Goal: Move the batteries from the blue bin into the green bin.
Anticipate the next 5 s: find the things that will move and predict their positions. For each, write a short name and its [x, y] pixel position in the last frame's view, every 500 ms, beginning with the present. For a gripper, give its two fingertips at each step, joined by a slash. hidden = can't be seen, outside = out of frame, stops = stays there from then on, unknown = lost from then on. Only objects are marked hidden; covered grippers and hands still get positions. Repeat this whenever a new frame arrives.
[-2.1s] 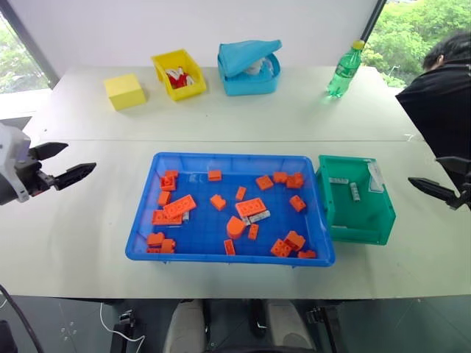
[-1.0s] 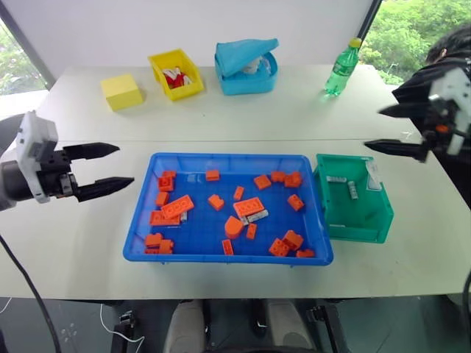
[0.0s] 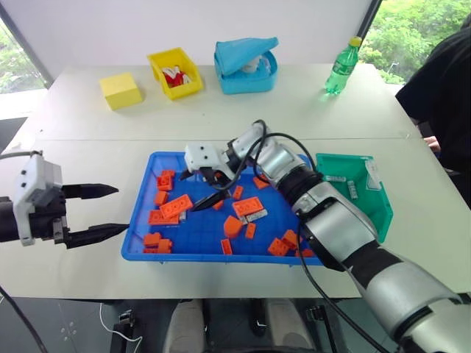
grey battery: [183, 210] [181, 210] [178, 211] [179, 210] [179, 209] [179, 209] [210, 186] [241, 162] [291, 149] hidden hidden
grey battery: [241, 215] [239, 215] [237, 215] [238, 214] [238, 213] [238, 213] [240, 213] [242, 213] [243, 213] [241, 213] [229, 213]
long orange brick: [176, 206] [173, 206] [169, 206] [188, 194] [202, 185] [202, 185] [205, 185] stops
rounded orange block: [233, 227] [231, 227] [228, 227] [229, 226] [229, 224] [229, 224] [231, 224] [234, 224] [235, 224] [233, 224] [219, 224]
left gripper: [119, 190]/[130, 225] [116, 186]/[129, 219] [114, 178]/[130, 210] [122, 173]/[136, 205] [128, 170]/[141, 201] [127, 176]/[141, 207] [148, 179]/[158, 213] [168, 182]/[175, 219] [186, 182]/[188, 221] [190, 179]/[191, 218] [188, 177]/[191, 215]
right gripper: [180, 179]/[191, 210] [179, 186]/[187, 209] [181, 193]/[183, 208] [190, 173]/[191, 195] [194, 162]/[193, 189] [180, 183]/[178, 211] [211, 166]/[207, 191] [242, 149]/[236, 172] [298, 139]/[287, 163] [308, 140]/[297, 172] [271, 162]/[271, 192]

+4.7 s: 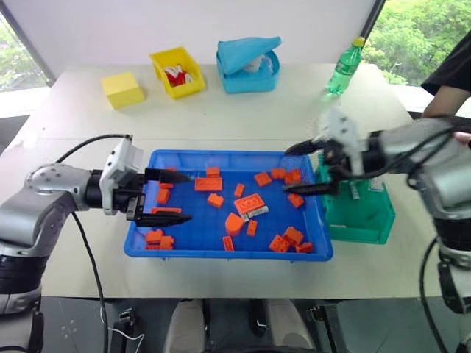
grey battery: [242, 213] [221, 212] [200, 211] [186, 210] [180, 209] [179, 209] [179, 209] [184, 208] [209, 200] [266, 209] [323, 217]
grey battery: [258, 212] [259, 227] [260, 242] [261, 248] stops
long orange brick: [249, 204] [246, 207] [244, 210] stops
long orange brick: [166, 215] [167, 212] [168, 209] [167, 207] [166, 207] [166, 207] [165, 206] [167, 203] [169, 200] stops
rounded orange block: [234, 224] [208, 224] [183, 224] [170, 225] [169, 226] [169, 226] [166, 225] [162, 218] [163, 212] stops
small orange brick: [252, 228] [247, 237] [242, 246] [241, 250] stops
left gripper: [192, 179]/[193, 217] [185, 176]/[189, 214] [179, 173]/[186, 211] [159, 175]/[168, 210] [135, 179]/[146, 210] [127, 180]/[138, 212] [129, 179]/[141, 211] [133, 176]/[144, 209] [149, 176]/[157, 210] [166, 182]/[169, 218] [182, 188]/[181, 226]
right gripper: [284, 152]/[283, 189] [263, 169]/[263, 194] [241, 186]/[243, 198] [216, 189]/[219, 203] [196, 190]/[197, 210] [189, 199]/[186, 220] [184, 204]/[179, 225] [184, 202]/[179, 223] [202, 186]/[198, 209] [231, 179]/[229, 207] [260, 173]/[261, 206]

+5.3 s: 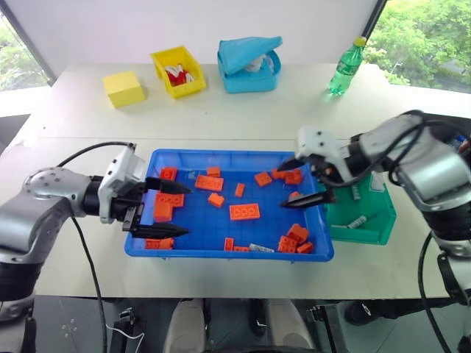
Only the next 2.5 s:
grey battery: [261, 248] [261, 248] [260, 246] [259, 230] [277, 206] [344, 184]
left gripper: [192, 191]/[188, 231] [190, 192]/[190, 232] [192, 190]/[192, 230] [193, 183]/[195, 222] [199, 176]/[200, 212] [200, 165]/[202, 201]
right gripper: [277, 169]/[280, 205] [261, 209]/[270, 242] [258, 222]/[266, 249] [262, 225]/[261, 235] [278, 202]/[276, 212] [349, 180]/[342, 189]

